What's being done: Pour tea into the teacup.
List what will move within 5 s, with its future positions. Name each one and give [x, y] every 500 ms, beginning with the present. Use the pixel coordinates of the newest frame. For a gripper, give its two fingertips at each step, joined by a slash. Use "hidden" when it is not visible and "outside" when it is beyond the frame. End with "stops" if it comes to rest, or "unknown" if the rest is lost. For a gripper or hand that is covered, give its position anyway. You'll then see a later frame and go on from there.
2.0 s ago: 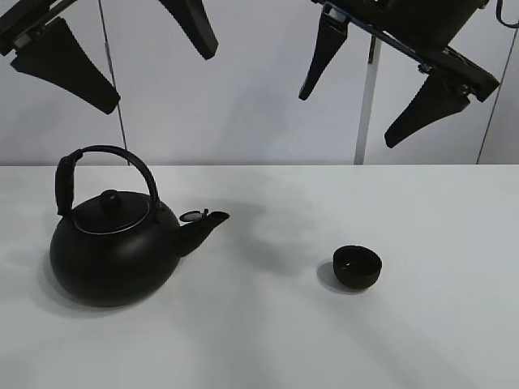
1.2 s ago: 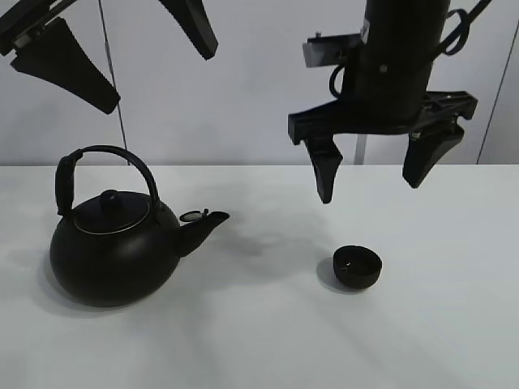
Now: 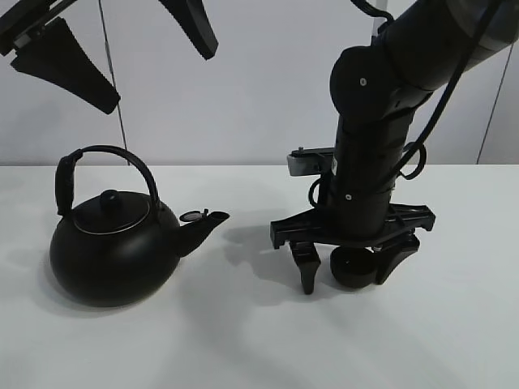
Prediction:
small black teacup: [354, 267] [351, 264] [332, 249] [307, 243] [283, 245] [267, 252] [268, 264] stops
right gripper: [308, 293]/[379, 283] [319, 286]/[375, 278] [306, 269]/[355, 262] [281, 264]/[329, 257] [257, 267]/[304, 260] [242, 274]/[289, 267] [241, 284]/[291, 275] [243, 261]/[309, 251] [283, 187]/[365, 185] [336, 115]/[425, 128] [344, 98]/[436, 114]

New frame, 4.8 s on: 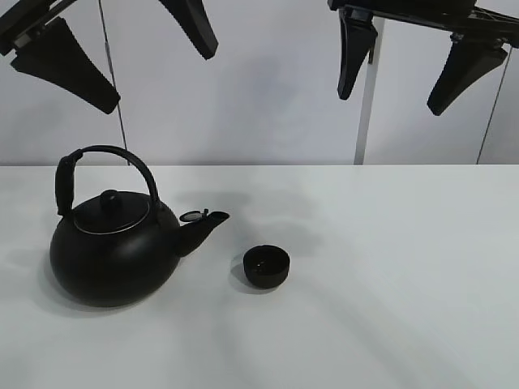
left gripper: [113, 107]/[211, 54] [113, 107]/[211, 54] [113, 107]/[211, 54] [113, 107]/[211, 54] [113, 107]/[211, 54] [118, 96]/[212, 50] [140, 42]/[177, 21] [128, 56]/[118, 54] [107, 137]/[95, 131] [107, 173]/[95, 164] [94, 175]/[84, 169]
right gripper: [344, 99]/[435, 113] [343, 97]/[437, 116] [333, 93]/[426, 117] [332, 92]/[425, 116] [331, 91]/[423, 115] [319, 72]/[406, 100] [303, 32]/[379, 66] [296, 9]/[368, 47] [295, 7]/[367, 45] [295, 7]/[367, 45] [294, 3]/[366, 41]

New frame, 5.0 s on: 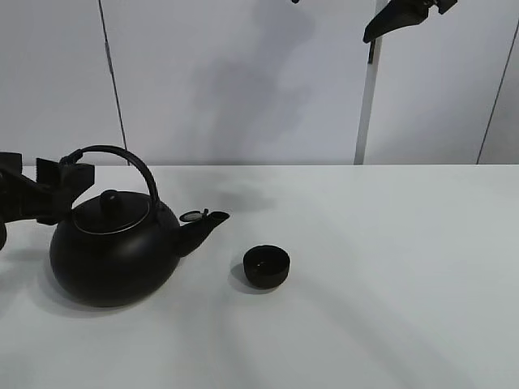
black teapot: [121, 239] [121, 239] [122, 236] [129, 223] [136, 210] [164, 200] [171, 195] [167, 199] stops
black teapot lid: [111, 211] [111, 211] [113, 207] [119, 194] [125, 180] [156, 170] [164, 164] [162, 170] stops
left gripper: [92, 175]/[83, 169] [92, 184]/[85, 175] [100, 200]/[104, 182] [106, 189]/[110, 168] [112, 178]/[116, 153] [145, 169]/[149, 142] [153, 164]/[158, 136] [153, 170]/[158, 141] [153, 172]/[159, 141] stops

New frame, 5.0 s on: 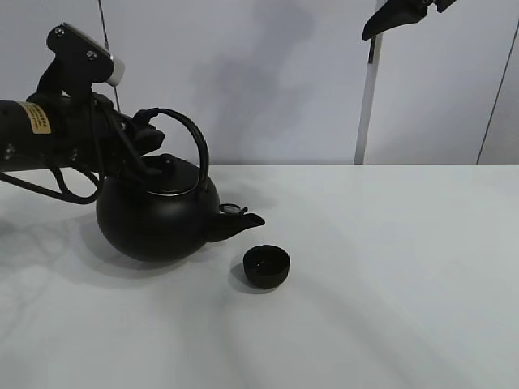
black teapot: [165, 202] [168, 199] [173, 202] [176, 204] [177, 203] [178, 202] [181, 199] [160, 188] [139, 197] [126, 225] [124, 238]
black teapot lid: [163, 174] [167, 172] [173, 175] [178, 178] [181, 178] [182, 178] [182, 173] [156, 159] [131, 166] [116, 194] [115, 206]
left gripper: [155, 174]/[161, 143] [160, 172]/[167, 140] [166, 176]/[174, 143] [171, 178]/[179, 145] [174, 179]/[183, 144] [175, 179]/[185, 143] [174, 172]/[182, 139] [145, 157]/[147, 130] [119, 164]/[117, 139] [106, 193]/[102, 167] [106, 203]/[100, 180]

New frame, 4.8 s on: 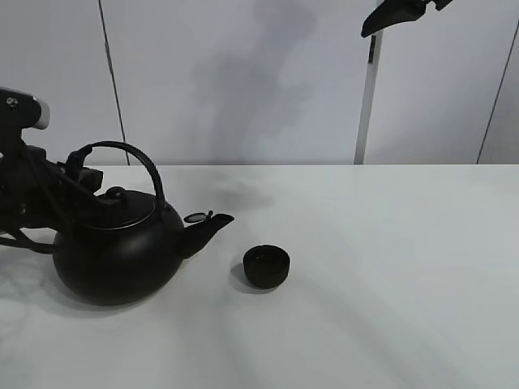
left gripper: [105, 206]/[101, 180] [106, 200]/[100, 180] [106, 194]/[99, 180] [107, 188]/[99, 180] [103, 196]/[95, 187] [98, 204]/[90, 195] [99, 207]/[90, 198] [106, 201]/[96, 196] [114, 195]/[101, 193] [116, 188]/[104, 187] [115, 190]/[103, 189]

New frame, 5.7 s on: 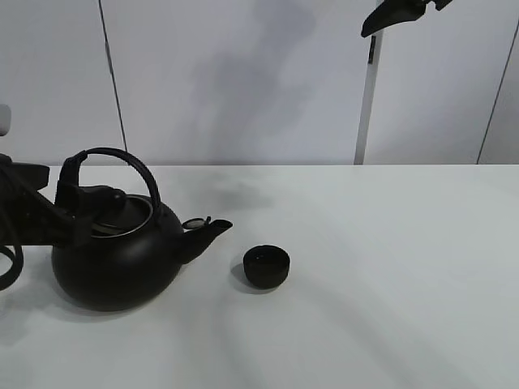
left gripper: [113, 194]/[101, 193] [113, 195]/[102, 193] [111, 196]/[99, 191] [106, 190]/[95, 183] [95, 158]/[84, 152] [90, 144]/[78, 137] [83, 98]/[114, 81] [76, 52]/[150, 25] [74, 48]/[165, 15] [74, 68]/[168, 32] [74, 88]/[171, 49]
right gripper: [294, 0]/[362, 35] [294, 0]/[362, 35] [294, 0]/[362, 35] [294, 0]/[362, 35] [294, 0]/[362, 35] [294, 0]/[362, 35] [292, 2]/[362, 40] [291, 3]/[362, 45] [291, 14]/[364, 57] [291, 30]/[367, 73] [290, 46]/[370, 89]

